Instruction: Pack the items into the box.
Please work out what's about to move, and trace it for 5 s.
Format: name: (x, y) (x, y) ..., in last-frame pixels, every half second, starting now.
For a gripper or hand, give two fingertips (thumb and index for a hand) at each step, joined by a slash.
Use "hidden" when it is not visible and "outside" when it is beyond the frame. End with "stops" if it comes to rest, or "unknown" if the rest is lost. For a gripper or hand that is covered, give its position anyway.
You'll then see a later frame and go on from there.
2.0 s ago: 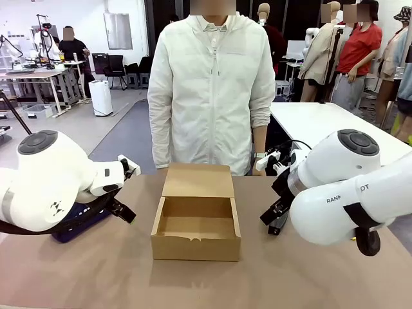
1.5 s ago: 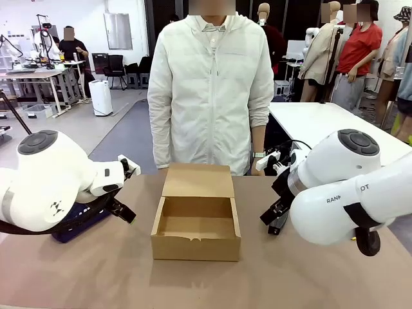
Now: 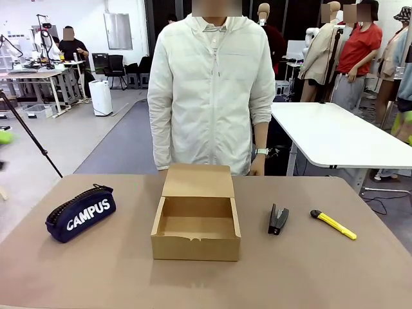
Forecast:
hand on the right: (249, 175)/(256, 180) (266, 180)/(280, 187) (284, 184)/(303, 194) (295, 188)/(317, 199) (294, 186)/(316, 198) (286, 177)/(305, 189) (270, 171)/(280, 178) (257, 174)/(263, 177) (253, 176)/(260, 180) stops
robot's left gripper: (16, 141)/(11, 164) outside outside outside stops
robot's right gripper: (408, 148)/(400, 120) outside outside outside outside/(394, 153) (392, 181)/(362, 183) (396, 184)/(366, 183) (394, 180)/(363, 181) (380, 185)/(354, 192) (357, 208)/(332, 211) (352, 212)/(327, 216)

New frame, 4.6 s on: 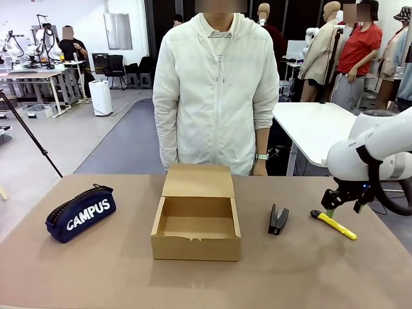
yellow utility knife: (333, 224) (333, 224) (333, 224) (333, 224) (333, 224) (333, 224) (333, 225) (347, 210) (364, 192) (335, 183) (305, 174)
robot's right gripper: (355, 211)/(329, 214) (353, 212)/(328, 216) (337, 206)/(322, 218) (336, 208)/(324, 222) (337, 215)/(325, 229) (336, 219)/(326, 229) (332, 222)/(329, 225) (333, 220)/(329, 223) (361, 190)/(357, 194) (367, 189)/(362, 193) (308, 173)/(305, 178)

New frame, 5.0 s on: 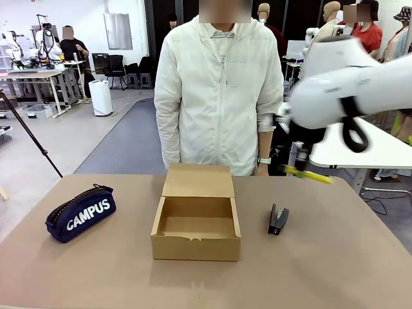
yellow utility knife: (305, 174) (264, 178) (223, 182) (194, 201) (193, 227) (201, 231) stops
robot's right gripper: (308, 173)/(305, 178) (211, 172)/(211, 178) (199, 176)/(199, 183) (192, 192)/(193, 198) (191, 232)/(191, 239) (199, 227)/(199, 233) (201, 220)/(199, 235) (206, 203)/(202, 224) (242, 170)/(228, 180) (277, 175)/(263, 178) (277, 175)/(263, 178)

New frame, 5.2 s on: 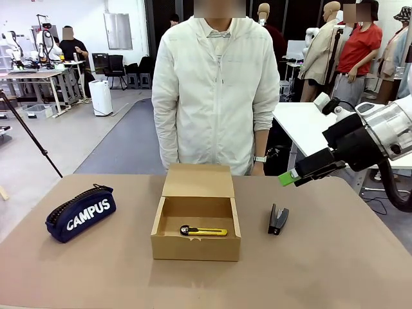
hand on the right: (251, 178)/(257, 182) (250, 178)/(256, 182) (249, 177)/(256, 181) (248, 173)/(254, 177) (242, 152)/(247, 157) (247, 169)/(261, 180) (249, 179)/(270, 195) (248, 177)/(266, 192) (247, 173)/(261, 187) (247, 170)/(250, 175) (254, 177)/(259, 181)
robot's right gripper: (277, 175)/(263, 178) (294, 185)/(281, 180) (328, 184)/(343, 156) (330, 205)/(337, 175) (331, 202)/(340, 171) (332, 202)/(341, 171) (331, 202)/(341, 171) (305, 190)/(289, 164) (314, 205)/(285, 196) (312, 205)/(284, 196) (301, 209)/(273, 204)

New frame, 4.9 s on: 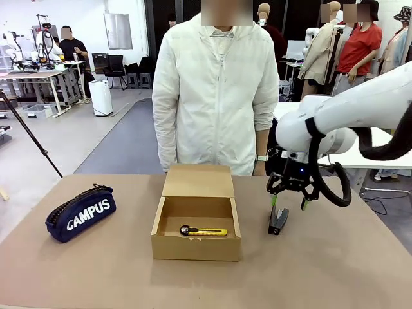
black and grey stapler: (278, 220) (278, 220) (278, 220) (278, 220) (278, 220) (278, 220) (277, 220) (284, 213) (303, 189) (303, 185) (245, 183)
hand on the right: (254, 177)/(259, 181) (254, 179)/(259, 183) (252, 181)/(257, 185) (248, 181)/(253, 185) stops
robot's right gripper: (302, 209)/(275, 203) (299, 208)/(272, 206) (295, 210)/(268, 203) (294, 215)/(269, 204) (293, 222)/(268, 212) (290, 225)/(269, 217) (284, 224)/(272, 220) (289, 219)/(277, 216) (314, 189)/(299, 187) (314, 191)/(299, 189) (242, 180)/(230, 183)

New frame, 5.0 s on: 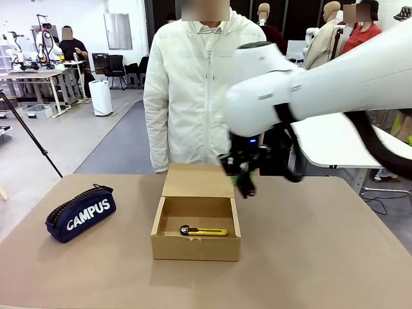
black and grey stapler: (245, 183) (178, 188) (185, 195) (192, 206) (197, 224) (200, 235) stops
hand on the left: outside outside outside outside outside outside (168, 181)/(164, 187) (169, 180)/(165, 186) outside outside (145, 154)/(120, 156)
robot's right gripper: (242, 180)/(230, 183) (182, 183)/(176, 192) (184, 191)/(184, 201) (191, 199)/(191, 209) (197, 216)/(195, 226) (200, 202)/(196, 221) (216, 189)/(204, 205) (311, 184)/(294, 174) (381, 200)/(383, 172) (377, 203)/(377, 176) (380, 204)/(381, 177)

